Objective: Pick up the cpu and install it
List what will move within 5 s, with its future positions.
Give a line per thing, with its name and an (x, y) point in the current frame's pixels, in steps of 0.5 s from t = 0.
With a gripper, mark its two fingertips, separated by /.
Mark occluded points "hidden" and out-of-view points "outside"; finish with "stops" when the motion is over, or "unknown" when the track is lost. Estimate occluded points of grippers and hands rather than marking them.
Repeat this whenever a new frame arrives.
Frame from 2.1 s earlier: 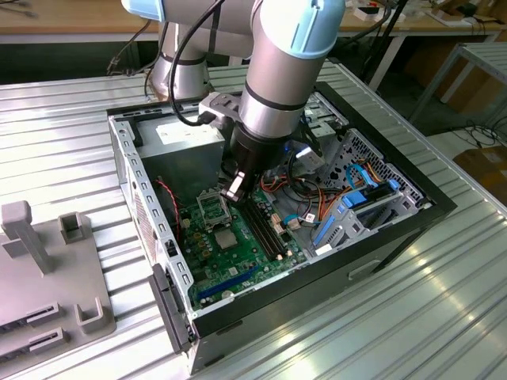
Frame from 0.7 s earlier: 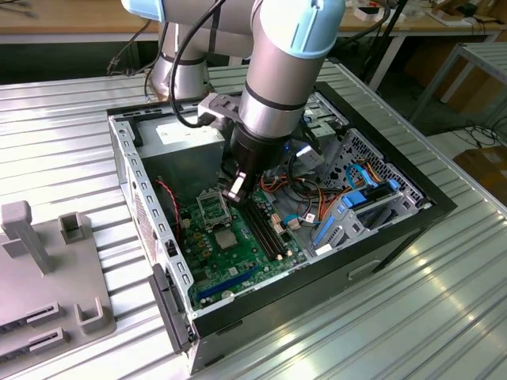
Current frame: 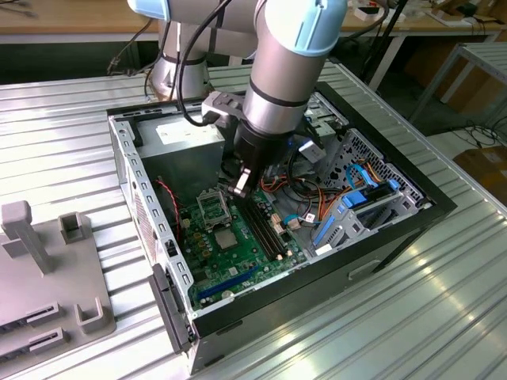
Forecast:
gripper: (242, 203)/(241, 203) (240, 198)/(239, 198) (239, 197)/(239, 197) (239, 193)/(239, 193) (239, 192)/(239, 193) (238, 192)/(237, 192) stops

